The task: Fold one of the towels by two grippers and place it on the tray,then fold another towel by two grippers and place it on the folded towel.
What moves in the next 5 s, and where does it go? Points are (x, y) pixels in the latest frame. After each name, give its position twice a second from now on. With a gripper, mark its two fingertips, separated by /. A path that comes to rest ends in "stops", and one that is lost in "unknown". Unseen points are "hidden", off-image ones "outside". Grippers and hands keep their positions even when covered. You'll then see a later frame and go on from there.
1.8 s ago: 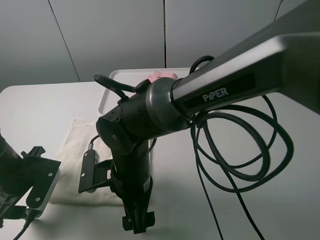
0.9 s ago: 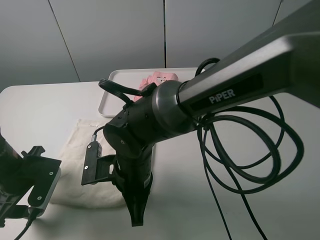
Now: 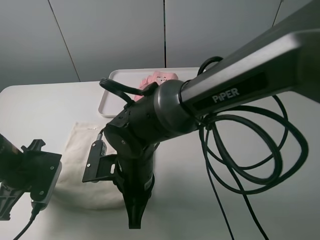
cream towel: (103, 166) (109, 155) (111, 146) (114, 141) (116, 138) stops
left gripper: (47, 195)/(49, 192) (53, 171)/(54, 168) (56, 145)/(57, 143) (64, 131)/(65, 128) (74, 127)/(75, 121) (76, 128)/(82, 120) (56, 125)/(77, 123) (47, 132)/(74, 133) (49, 136)/(74, 137) (50, 136)/(75, 138) (51, 136)/(75, 139)
right gripper: (142, 198)/(142, 194) (142, 177)/(143, 173) (150, 150)/(151, 147) (155, 135)/(157, 133) (153, 135)/(163, 125) (150, 139)/(172, 119) (147, 134)/(176, 113) (144, 132)/(176, 114) (147, 130)/(180, 115) (152, 128)/(184, 114) (157, 125)/(190, 113)

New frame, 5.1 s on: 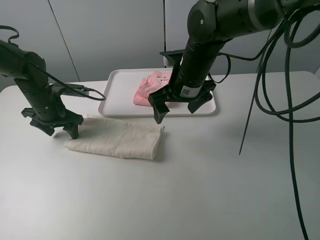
cream towel: (116, 137) (116, 137) (116, 137) (116, 137) (116, 137) (116, 138) (114, 139) (113, 139) (107, 135) (102, 132) (98, 133)
right gripper: (158, 124)/(192, 113) (151, 135)/(184, 126) (143, 143)/(176, 136) (137, 146)/(167, 138) (132, 149)/(160, 142) (139, 151)/(165, 143) (136, 153)/(159, 146) (141, 151)/(148, 147) (134, 139)/(139, 136) (126, 126)/(130, 124) (116, 130)/(120, 128)

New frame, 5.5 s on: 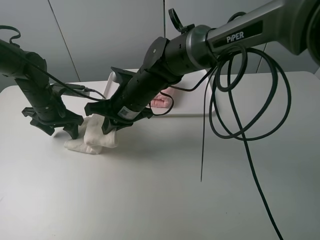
cream towel: (93, 135) (108, 135) (109, 135) (100, 135) (95, 133) (93, 133) (91, 134) (90, 135) stops
left gripper: (51, 135)/(75, 139) (52, 135)/(75, 139) (53, 136)/(76, 140) (53, 136)/(76, 140) (53, 136)/(76, 140) (53, 136)/(76, 140) (53, 136)/(76, 140) (53, 136)/(77, 139) (56, 129)/(79, 129) (59, 115)/(81, 114) (60, 98)/(83, 96)
right gripper: (105, 134)/(109, 131) (138, 138)/(142, 135) (138, 138)/(142, 136) (119, 134)/(124, 132) (110, 123)/(114, 122) (103, 124)/(107, 123) (93, 129)/(97, 129) (88, 130)/(92, 130) (88, 130)/(93, 130) (85, 130)/(94, 133) (71, 126)/(90, 135)

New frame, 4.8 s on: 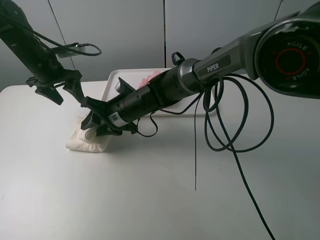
cream towel: (90, 136) (87, 134) (87, 133) (87, 131) (87, 130) (87, 130) (84, 131) (94, 105) (113, 71) (131, 66) (150, 77)
left gripper: (61, 104)/(83, 103) (60, 96)/(82, 94) (61, 95)/(82, 93) (62, 94)/(84, 92) (63, 94)/(85, 91) (63, 94)/(85, 91) (66, 93)/(86, 91) stops
right gripper: (82, 128)/(95, 135) (60, 126)/(83, 136) (67, 126)/(93, 136) (81, 126)/(107, 136) (93, 127)/(116, 136) (97, 131)/(108, 135) (95, 130)/(101, 131) (103, 101)/(108, 102) (120, 67)/(125, 68) (137, 62)/(142, 64) (157, 76)/(162, 77)

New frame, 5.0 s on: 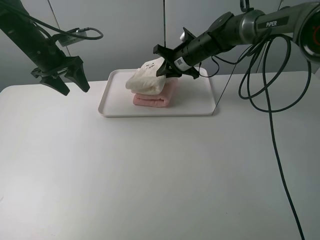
left gripper: (67, 95)/(87, 92) (67, 95)/(87, 92) (69, 95)/(89, 91) (68, 95)/(88, 90) (51, 100)/(73, 97) (20, 119)/(49, 118) outside outside outside outside outside
right gripper: (157, 76)/(162, 77) (155, 70)/(174, 79) (175, 61)/(205, 60) (224, 53)/(261, 38) (253, 76)/(298, 57) outside outside outside outside outside outside

